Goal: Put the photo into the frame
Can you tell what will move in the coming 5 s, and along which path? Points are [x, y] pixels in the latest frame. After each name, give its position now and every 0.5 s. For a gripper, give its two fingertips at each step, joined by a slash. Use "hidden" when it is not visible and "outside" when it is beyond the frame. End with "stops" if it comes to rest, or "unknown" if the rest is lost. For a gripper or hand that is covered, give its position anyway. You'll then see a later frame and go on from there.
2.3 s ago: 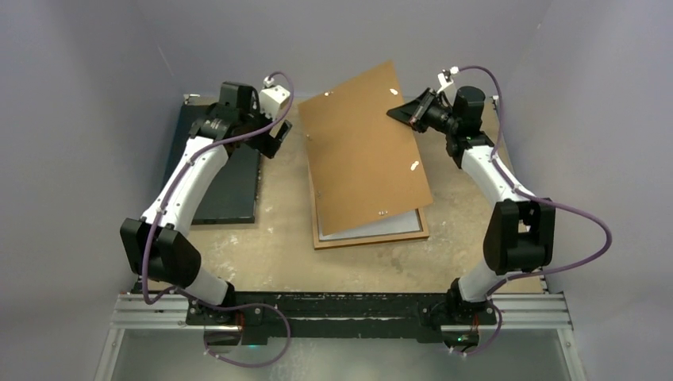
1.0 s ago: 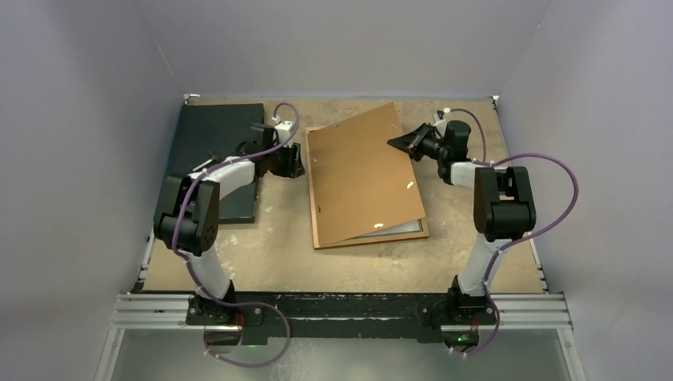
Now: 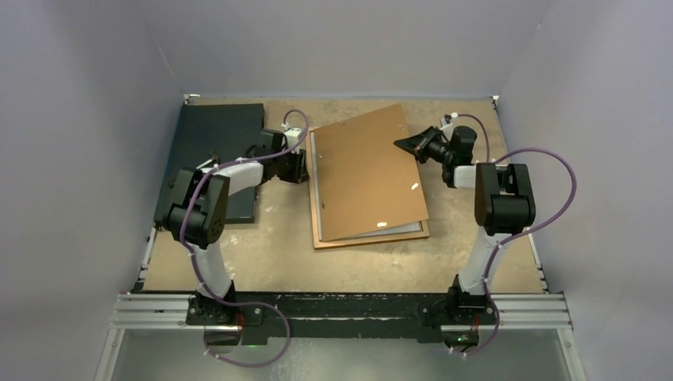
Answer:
robot's right gripper: [395, 142]/[395, 142] [394, 145]/[394, 145] [393, 144]/[393, 144] [391, 145]/[391, 145] [383, 142]/[387, 146] [371, 150]/[391, 158] [370, 151]/[395, 154] [371, 147]/[397, 149] [371, 149]/[396, 151] [369, 154]/[394, 154] [372, 152]/[399, 149]

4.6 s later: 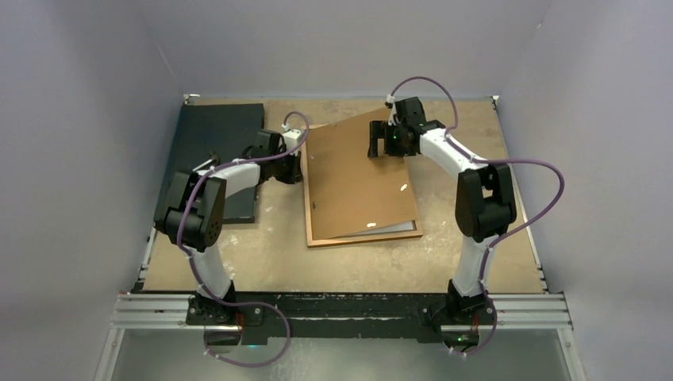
robot's right gripper: [369, 155]/[395, 154] [374, 151]/[401, 148] [374, 152]/[401, 150] [342, 151]/[348, 151] [321, 154]/[326, 155] [312, 153]/[317, 153] [311, 156]/[314, 156] [309, 157]/[311, 157] [310, 158]/[312, 158] [319, 150]/[320, 150] [309, 157]/[311, 157]

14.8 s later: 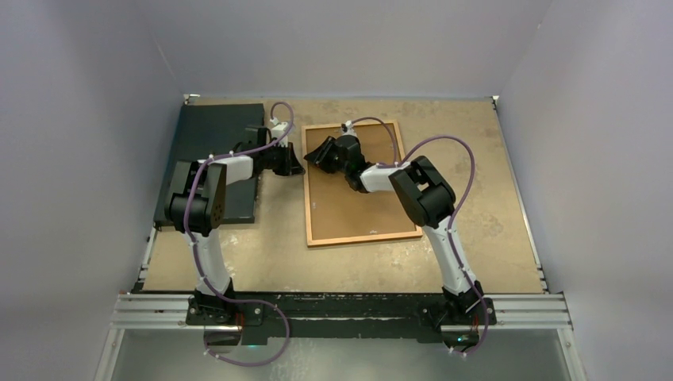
robot's left gripper: [304, 171]/[305, 171] [304, 171]/[305, 171] [300, 176]/[304, 176] [303, 195]/[308, 195] [305, 195]/[307, 195] [306, 195]/[307, 195] [305, 195]/[307, 195] [306, 195]/[307, 195] [306, 195]/[307, 195] [300, 194]/[303, 195] [303, 199]/[306, 201]
robot's right gripper: [306, 158]/[310, 160] [304, 157]/[308, 160] [309, 161]/[319, 166] [319, 198]/[327, 199] [310, 200]/[316, 200] [308, 201]/[314, 201] [309, 206]/[316, 205] [307, 204]/[313, 204] [306, 202]/[312, 203] [322, 176]/[335, 177] [381, 163]/[402, 170]

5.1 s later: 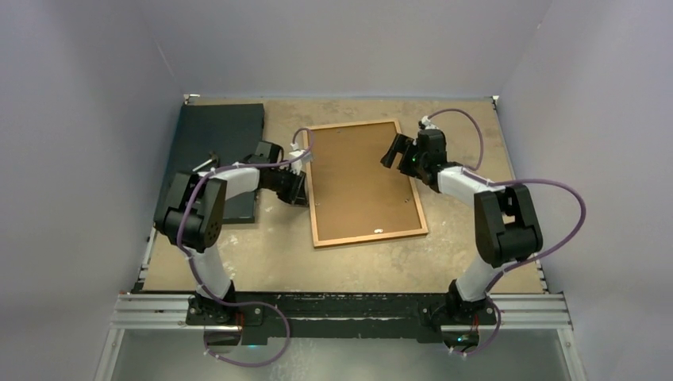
brown backing board: [361, 181] [372, 180] [373, 186] [370, 189] [369, 189] [371, 191] [377, 198] [379, 202] stops
wooden picture frame: [361, 181] [372, 180] [373, 186] [370, 189] [369, 189] [371, 191] [377, 198] [379, 202] stops
robot's left gripper: [307, 203]/[309, 204] [326, 215]/[328, 217] [356, 233]/[357, 235] [354, 220]/[359, 233] [287, 149]/[299, 156] [294, 176]/[297, 177] [297, 203]/[299, 203] [298, 195]/[303, 197] [303, 199]/[306, 200] stops
robot's right gripper: [384, 160]/[406, 168] [389, 132]/[410, 143] [372, 124]/[391, 132] [351, 129]/[370, 135] [371, 135]/[392, 146] [369, 160]/[391, 170] [330, 189]/[349, 197] [311, 191]/[328, 198] [307, 187]/[322, 195] [305, 185]/[319, 193] [303, 188]/[316, 196]

